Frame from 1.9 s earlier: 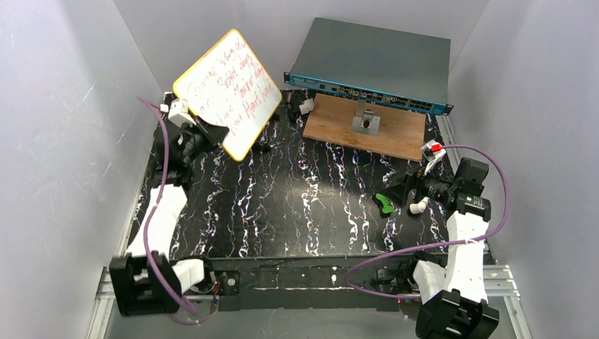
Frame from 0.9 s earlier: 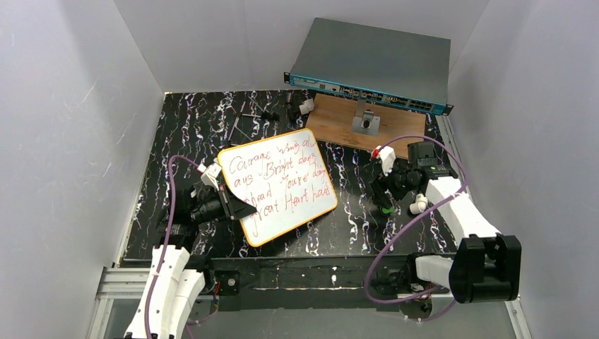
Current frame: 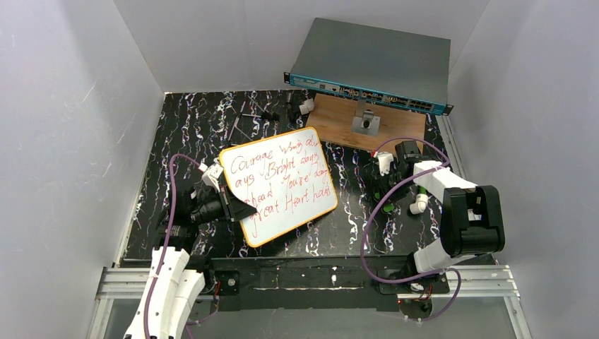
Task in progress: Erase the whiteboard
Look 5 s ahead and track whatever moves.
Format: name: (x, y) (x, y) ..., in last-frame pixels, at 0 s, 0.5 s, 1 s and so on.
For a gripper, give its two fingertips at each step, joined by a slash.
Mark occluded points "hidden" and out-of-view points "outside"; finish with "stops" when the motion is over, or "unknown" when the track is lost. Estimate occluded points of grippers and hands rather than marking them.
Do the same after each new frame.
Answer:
yellow-framed whiteboard: (278, 186) (285, 190) (295, 198) (302, 198) (308, 197) (313, 195) stops
green and black eraser: (383, 202) (378, 196) (363, 192) (331, 183) (304, 177) (285, 174) (283, 177) (283, 177) (283, 170) stops
robot's left gripper: (256, 209)/(256, 209) (259, 212)/(260, 212) (267, 217)/(268, 217) (273, 217)/(274, 217) (281, 212)/(282, 212) stops
robot's right gripper: (382, 205)/(385, 203) (377, 199)/(377, 199) (362, 195)/(362, 195) (329, 185)/(329, 185) (316, 162)/(316, 162) (285, 166)/(285, 166) (279, 177)/(279, 176) (285, 164)/(286, 164) (282, 173)/(282, 172) (281, 178)/(281, 178) (285, 166)/(285, 166)

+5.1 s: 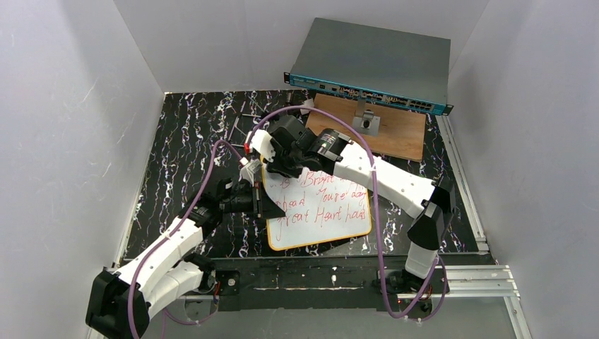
green and black eraser: (283, 169) (283, 167) (285, 167) (290, 160) (283, 177) (287, 165) (285, 170) (291, 171) (290, 170) (293, 167) (296, 163)
robot's right gripper: (284, 167)/(284, 167) (286, 165)/(286, 165) (288, 167)/(288, 167) (293, 157)/(293, 157) (283, 178)/(283, 178) (289, 161)/(289, 160) (290, 163)/(290, 162) (293, 171)/(293, 171) (289, 177)/(289, 177) (296, 158)/(296, 158) (289, 175)/(289, 175)

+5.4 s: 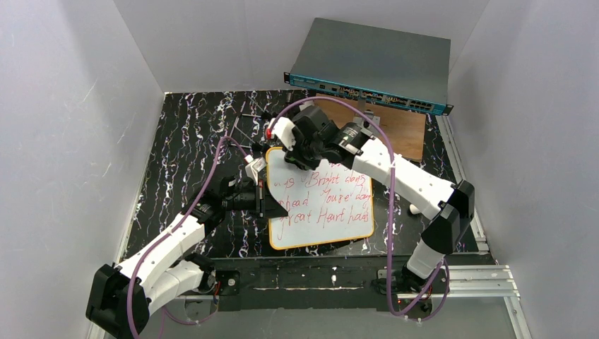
green and black eraser: (299, 161) (294, 168) (291, 176) (294, 168) (304, 163) (302, 178) (304, 170) (310, 164) (311, 170) (305, 181) (302, 179)
robot's right gripper: (300, 160)/(300, 160) (305, 168)/(305, 168) (292, 178)/(292, 177) (302, 157)/(302, 157) (306, 172)/(306, 172) (298, 174)/(298, 173) (310, 163)/(310, 163) (308, 184)/(308, 184) (303, 162)/(303, 162) (314, 163)/(314, 163) (304, 177)/(304, 177)

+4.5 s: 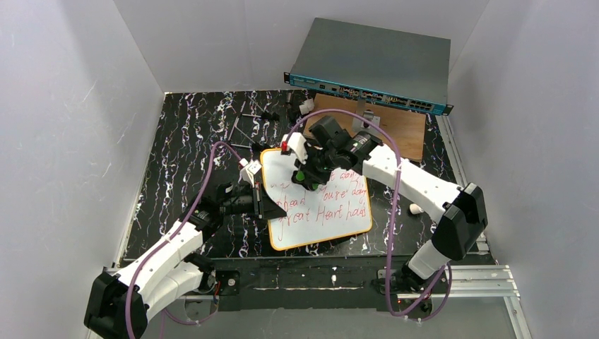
green and black eraser: (305, 181) (303, 179) (301, 167) (303, 166) (305, 171) (307, 168) (310, 169) (310, 169) (310, 180) (308, 177) (313, 164)
robot's right gripper: (308, 179)/(308, 179) (301, 162)/(302, 162) (311, 163)/(311, 163) (302, 176)/(302, 176) (308, 160)/(308, 159) (312, 172)/(312, 172) (311, 174)/(311, 174) (313, 161)/(313, 161) (308, 188)/(308, 188) (310, 175)/(310, 175) (317, 166)/(317, 166)

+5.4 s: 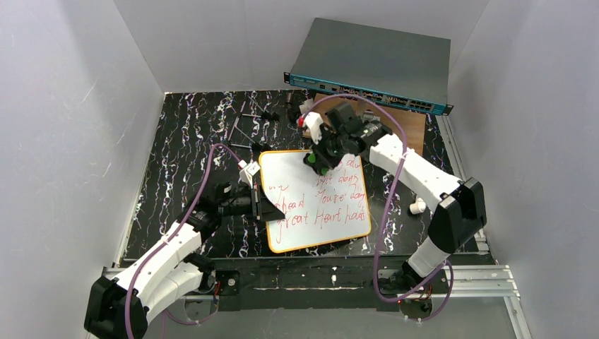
robot's right gripper: (318, 164)/(318, 164) (300, 167)/(300, 167) (324, 161)/(324, 161) (322, 167)/(322, 167) (316, 171)/(316, 171) (325, 164)/(325, 164) (312, 173)/(312, 172) (326, 160)/(327, 159) (327, 153)/(327, 153) (320, 165)/(321, 164) (335, 153)/(335, 153)

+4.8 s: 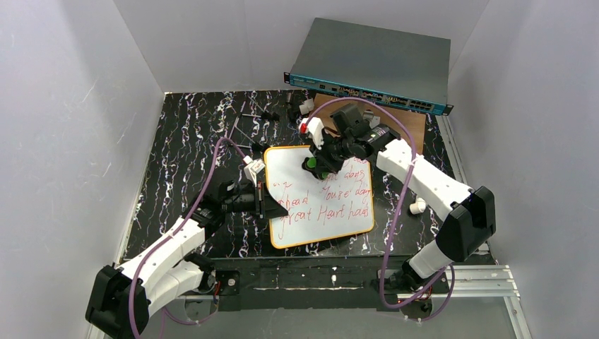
green and black eraser: (315, 168) (319, 167) (325, 163) (334, 154) (325, 161) (332, 152) (330, 152) (325, 155) stops
robot's right gripper: (317, 168)/(318, 168) (335, 155)/(335, 155) (325, 165)/(325, 165) (335, 158)/(335, 157) (330, 157)/(330, 157) (329, 157)/(329, 157) (336, 149)/(336, 149) (323, 158)/(323, 158) (335, 151)/(335, 151) (321, 167)/(321, 167) (330, 159)/(330, 159)

